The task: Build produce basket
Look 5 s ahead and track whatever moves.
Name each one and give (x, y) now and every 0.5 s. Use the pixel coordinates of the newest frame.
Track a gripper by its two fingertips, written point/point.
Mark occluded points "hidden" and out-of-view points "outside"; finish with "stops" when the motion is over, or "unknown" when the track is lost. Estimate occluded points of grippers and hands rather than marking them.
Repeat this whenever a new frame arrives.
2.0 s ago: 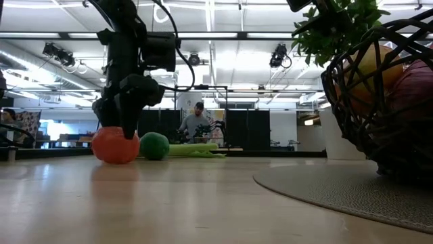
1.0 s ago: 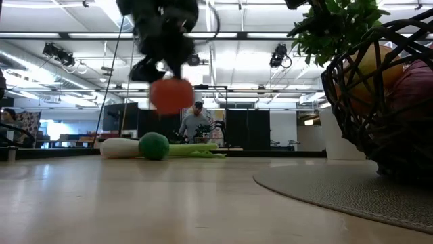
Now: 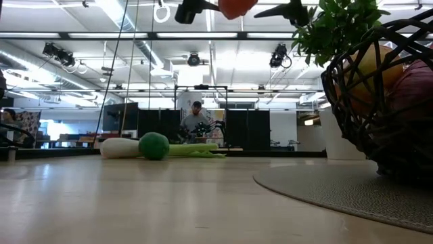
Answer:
red tomato: (237, 1) (242, 0) (245, 0) (249, 0) (291, 0) (350, 0) hidden hidden hidden hidden hidden
robot's left gripper: (228, 12)/outside (235, 4)/outside outside outside outside (218, 2)/outside outside outside outside outside (163, 59)/(173, 53)
robot's right gripper: outside/(255, 14) outside/(250, 14) outside/(246, 7) outside/(247, 7) outside/(267, 8) outside outside outside outside outside outside

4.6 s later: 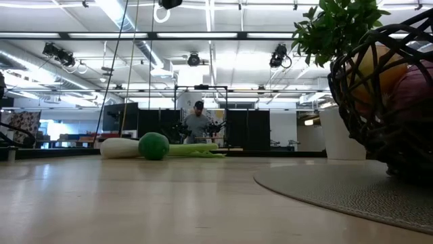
green lime: (154, 146) (154, 146) (154, 146) (154, 146) (154, 146) (157, 146) (163, 146) (166, 146) (168, 146) stops
robot's left gripper: outside (162, 69)/(171, 64) (157, 119)/(165, 115) (158, 128)/(165, 122) (156, 122)/(151, 116) (164, 122)/(154, 119) (154, 136)/(141, 132) (164, 125)/(151, 123) (171, 130)/(155, 127) (177, 137)/(161, 137) (176, 138)/(158, 138)
robot's right gripper: outside outside outside/(321, 8) outside/(311, 26) outside/(314, 26) outside/(323, 26) outside/(323, 26) outside/(320, 26) outside/(316, 26) outside/(313, 24) outside/(311, 22)

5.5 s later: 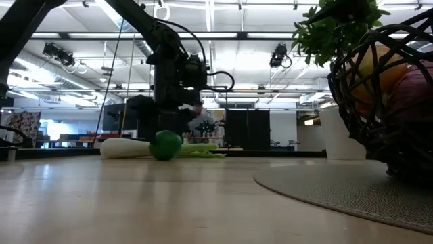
green lime: (165, 146) (165, 142) (181, 110) (247, 22) (276, 0) (275, 4) (293, 13) hidden hidden hidden hidden
robot's left gripper: (176, 147)/(152, 145) (170, 146)/(158, 145) (178, 121)/(170, 118) (251, 21)/(250, 3) (273, 3)/outside (272, 5)/outside (266, 2)/outside (232, 33)/(244, 16) (231, 34)/(247, 14) (187, 65)/(203, 55) (153, 96)/(163, 94)
robot's right gripper: outside/(308, 20) outside/(306, 21) outside/(338, 27) outside/(353, 16) outside outside/(283, 14) (272, 2)/(290, 29) outside outside outside outside

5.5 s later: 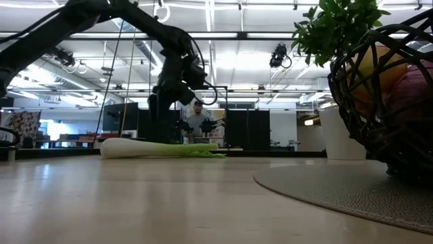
white and green leek: (160, 148) (160, 148) (160, 148) (160, 148) (163, 148) (168, 134) (206, 72) (245, 8) hidden hidden hidden
robot's left gripper: (152, 124)/(158, 121) (155, 130)/(164, 127) (137, 137)/(145, 137) (140, 146)/(149, 145) (143, 153)/(147, 154) (143, 143)/(145, 143) (187, 83)/(190, 79) outside outside outside outside
robot's right gripper: outside outside outside outside outside outside outside outside/(363, 4) outside outside outside

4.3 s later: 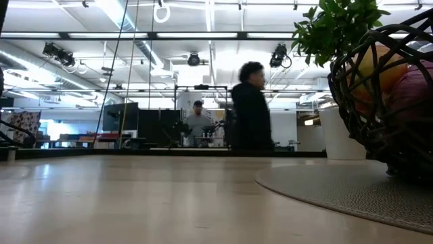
white and green leek: hidden hidden hidden hidden hidden hidden (365, 0) (379, 7) (379, 19) (375, 47) (379, 51)
robot's left gripper: outside outside outside outside outside outside outside (224, 2)/outside (221, 9)/outside stops

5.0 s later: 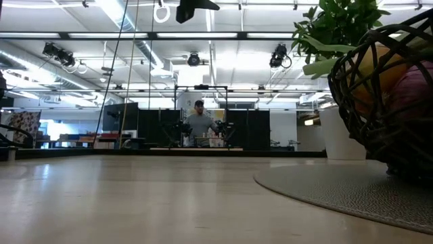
robot's left gripper: (220, 9)/outside (193, 54)/(198, 39) (206, 96)/(213, 82) (226, 91)/(229, 83) (246, 112)/(246, 112) (248, 106)/(249, 106) (233, 46)/(233, 45) (200, 14)/(200, 14) (162, 1)/(162, 0) (140, 25)/(140, 24) (133, 19)/(133, 19)
robot's right gripper: outside outside outside outside outside outside outside (409, 7)/(409, 7) (337, 16)/(337, 16) (292, 25)/(292, 25) (271, 30)/(271, 31)

